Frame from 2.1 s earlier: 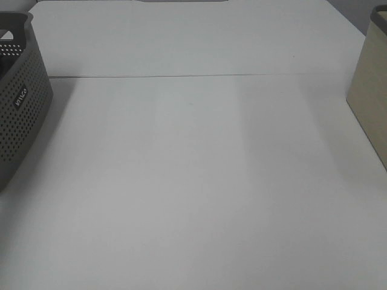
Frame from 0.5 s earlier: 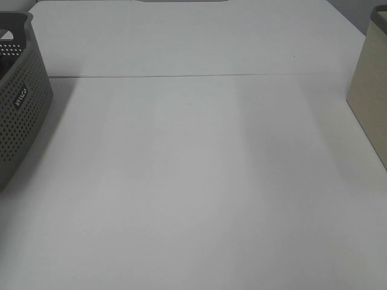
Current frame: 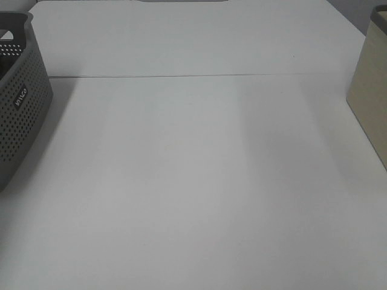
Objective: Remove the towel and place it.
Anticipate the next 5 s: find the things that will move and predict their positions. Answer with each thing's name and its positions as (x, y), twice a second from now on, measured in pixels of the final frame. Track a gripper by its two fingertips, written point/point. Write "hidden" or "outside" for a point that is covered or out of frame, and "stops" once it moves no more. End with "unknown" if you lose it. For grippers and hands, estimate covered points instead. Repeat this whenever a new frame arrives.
dark grey towel: (4, 66) (4, 66) (4, 66) (4, 66) (4, 66) (4, 66) (4, 65) (7, 48) (35, 49) (63, 50) (90, 51)

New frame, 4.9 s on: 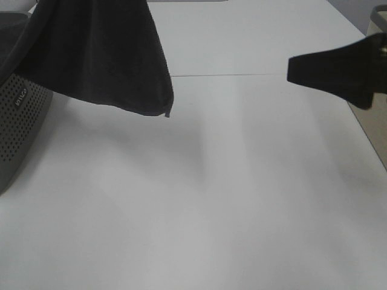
dark grey towel: (88, 51) (99, 50) (96, 50) (95, 51) (101, 55) (119, 38) (100, 56) (229, 52) (201, 61) (201, 63) (191, 56)
right gripper: (288, 74)/(290, 64) (199, 75)/(201, 66) (159, 93)/(163, 84) (136, 106)/(141, 99) (152, 106)/(155, 101) (211, 48)/(213, 44) outside outside outside outside outside

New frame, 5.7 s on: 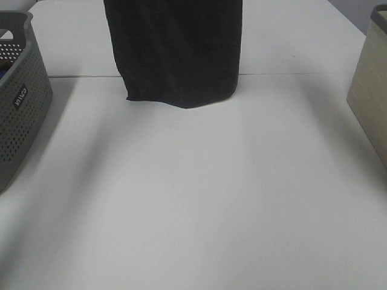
dark grey towel: (177, 45) (175, 42) (177, 42) (182, 47) (188, 48) (187, 46) (184, 46) (180, 60) (181, 89) (181, 117) (181, 166)
right gripper: outside outside outside outside outside outside outside outside outside (343, 63)/(348, 68) (337, 115)/(342, 120)

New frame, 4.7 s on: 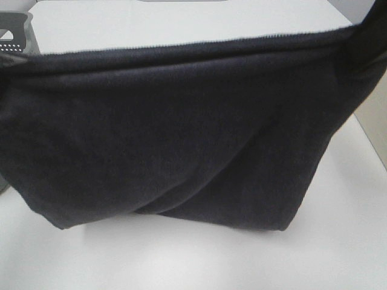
dark grey towel: (181, 130) (180, 198) (175, 214) (172, 214) stops
left gripper: outside outside outside outside outside outside outside outside outside (65, 172)/(115, 185) (66, 138)/(111, 144)
right gripper: (343, 63)/(348, 68) (331, 161)/(336, 165) (336, 274)/(342, 280) outside outside outside outside outside outside (285, 149)/(323, 155) (282, 119)/(317, 128)

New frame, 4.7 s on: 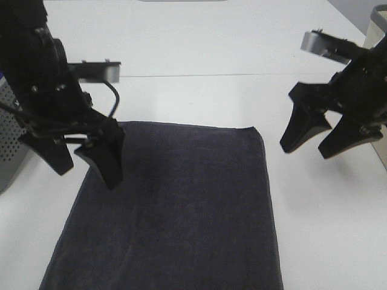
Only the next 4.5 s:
dark grey towel: (172, 213) (172, 213) (172, 213) (172, 213) (172, 213) (172, 213) (172, 213) (172, 213) (184, 207) (185, 194)
left gripper: (65, 172)/(115, 185) (66, 121)/(109, 123) (83, 117)/(121, 118) (87, 126)/(124, 125) (89, 127)/(125, 126) (105, 129)/(141, 128) (118, 131)/(150, 131) (134, 137)/(140, 136) (137, 129)/(141, 127) (135, 90)/(139, 89)
right gripper: (285, 149)/(323, 155) (280, 104)/(314, 114) (279, 122)/(311, 130) (273, 132)/(305, 141) (266, 133)/(296, 142) (248, 131)/(277, 139) (237, 133)/(263, 137) (250, 137)/(255, 138) (253, 116)/(257, 116) (252, 84)/(256, 85)

